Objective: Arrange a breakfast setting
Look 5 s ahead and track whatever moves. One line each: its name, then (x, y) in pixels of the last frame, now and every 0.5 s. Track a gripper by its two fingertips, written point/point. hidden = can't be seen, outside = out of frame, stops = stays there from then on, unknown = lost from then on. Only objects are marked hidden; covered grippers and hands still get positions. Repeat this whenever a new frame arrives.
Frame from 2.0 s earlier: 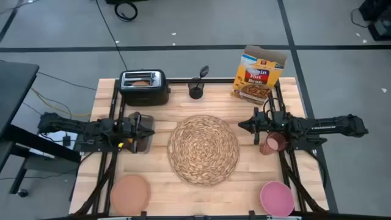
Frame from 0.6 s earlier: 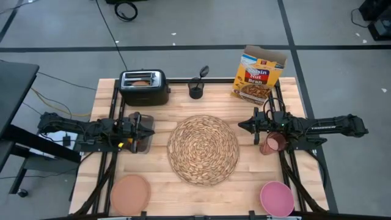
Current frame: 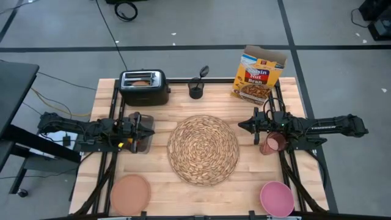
pink bowl: (277, 199) (277, 199) (277, 199) (277, 199) (277, 199) (277, 199) (277, 199) (277, 199) (277, 199) (250, 192) (207, 157)
robot's right gripper: (237, 124)/(237, 124) (237, 124)/(237, 123) (240, 116)/(240, 115) (242, 109)/(242, 108) (243, 150)/(243, 150) (261, 206)/(261, 206) (263, 218)/(267, 217) (258, 206)/(266, 202) (260, 204)/(262, 203) (244, 206)/(244, 205) (217, 172)/(217, 171)

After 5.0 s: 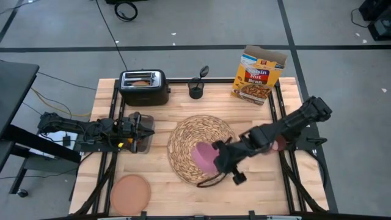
pink bowl: (207, 157) (203, 142) stops
robot's left gripper: (155, 132)/(155, 133) (155, 132)/(155, 133) (155, 132)/(155, 133) (155, 132)/(155, 133) (155, 132)/(155, 133) (155, 132)/(155, 133) (155, 126)/(155, 127) (151, 113)/(151, 113) (158, 110)/(158, 111) (165, 98)/(165, 98) (157, 140)/(159, 141)
robot's right gripper: (217, 172)/(217, 171) (218, 145)/(218, 145) (216, 147)/(216, 147) (218, 149)/(217, 148) (220, 150)/(215, 148) (231, 154)/(228, 147) (241, 146)/(239, 139) (235, 147)/(233, 140) (223, 138)/(220, 131) (226, 137)/(221, 129) (242, 128)/(239, 117)

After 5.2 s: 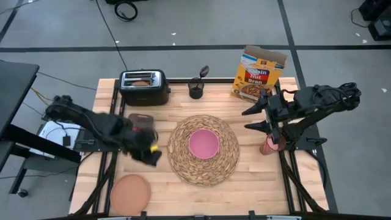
terracotta plate: (130, 195) (130, 195) (130, 195) (130, 195) (140, 189) (166, 176) (178, 171) (178, 172) stops
robot's left gripper: (150, 167)/(155, 169) (152, 204)/(158, 206) (147, 200)/(153, 201) (147, 198)/(152, 199) (152, 199)/(152, 199) (161, 192)/(161, 192) (167, 184)/(166, 184) (168, 187)/(166, 189) (167, 184)/(164, 190) (196, 149)/(199, 155) (223, 119)/(227, 125)
robot's right gripper: (244, 126)/(241, 114) (241, 122)/(240, 110) (242, 118)/(241, 107) (240, 114)/(241, 103) (243, 109)/(243, 98) (245, 106)/(246, 95) (244, 106)/(245, 95) (241, 106)/(243, 95) (249, 105)/(251, 92) (255, 101)/(259, 89) (268, 83)/(277, 69)

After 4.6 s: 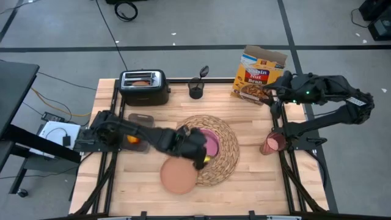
yellow cereal box: (258, 75) (258, 75) (258, 75) (258, 75) (257, 76) (253, 80) (247, 85) (240, 89) (236, 90) (236, 84) (234, 80)
robot's left gripper: (200, 143)/(204, 149) (227, 112)/(231, 118) (217, 102)/(220, 109) (214, 101)/(215, 107) (211, 89)/(214, 97) (212, 86)/(215, 96) (219, 88)/(221, 99) (219, 88)/(223, 99) (219, 88)/(222, 99) (223, 83)/(226, 94) (223, 82)/(225, 90)
robot's right gripper: (258, 99)/(263, 87) (265, 81)/(274, 66) (255, 69)/(262, 57) (257, 74)/(261, 66) (255, 73)/(255, 73) (253, 79)/(253, 79) (245, 85)/(245, 85) (244, 86)/(244, 86) (238, 86)/(238, 86) (238, 79)/(238, 79) (239, 77)/(239, 76)

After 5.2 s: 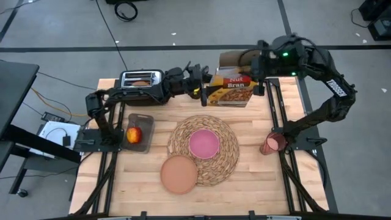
yellow cereal box: (233, 79) (221, 53) (192, 35) (188, 37) (189, 37) (193, 39) (196, 42) (195, 45) (195, 45) (210, 42) (220, 65)
robot's left gripper: (220, 77)/(222, 85) (204, 57)/(206, 65) (180, 44)/(180, 52) (176, 42)/(177, 51) (180, 43)/(181, 52) (184, 46)/(184, 56) (182, 45)/(182, 58) (185, 50)/(185, 58) (185, 51)/(186, 59) (177, 53)/(178, 66) (175, 94)/(178, 102)
robot's right gripper: (237, 73)/(238, 68) (263, 61)/(268, 44) (241, 84)/(245, 68) (224, 77)/(224, 60) (223, 73)/(222, 56) (228, 67)/(228, 54) (231, 69)/(231, 55) (228, 74)/(226, 58) (227, 73)/(226, 60) (243, 68)/(243, 54) (252, 85)/(251, 72)

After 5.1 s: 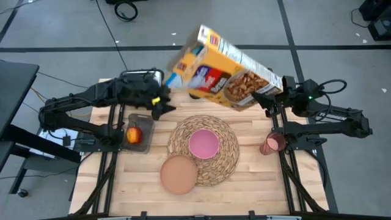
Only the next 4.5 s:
yellow cereal box: (222, 71) (230, 98) (249, 105) (257, 112) (254, 119) (251, 125) (247, 125) (242, 125) stops
robot's left gripper: (171, 101)/(176, 109) (156, 119)/(165, 125) (161, 121)/(170, 126) (169, 121)/(179, 127) (176, 124)/(185, 130) (177, 126)/(187, 132) (178, 127)/(188, 134) (186, 132)/(195, 140) stops
robot's right gripper: (253, 91)/(251, 78) (261, 108)/(256, 96) (278, 115)/(272, 104) (289, 118)/(283, 108) (285, 122)/(279, 111) (276, 126)/(270, 115) (271, 126)/(266, 116) (266, 126)/(262, 116) stops

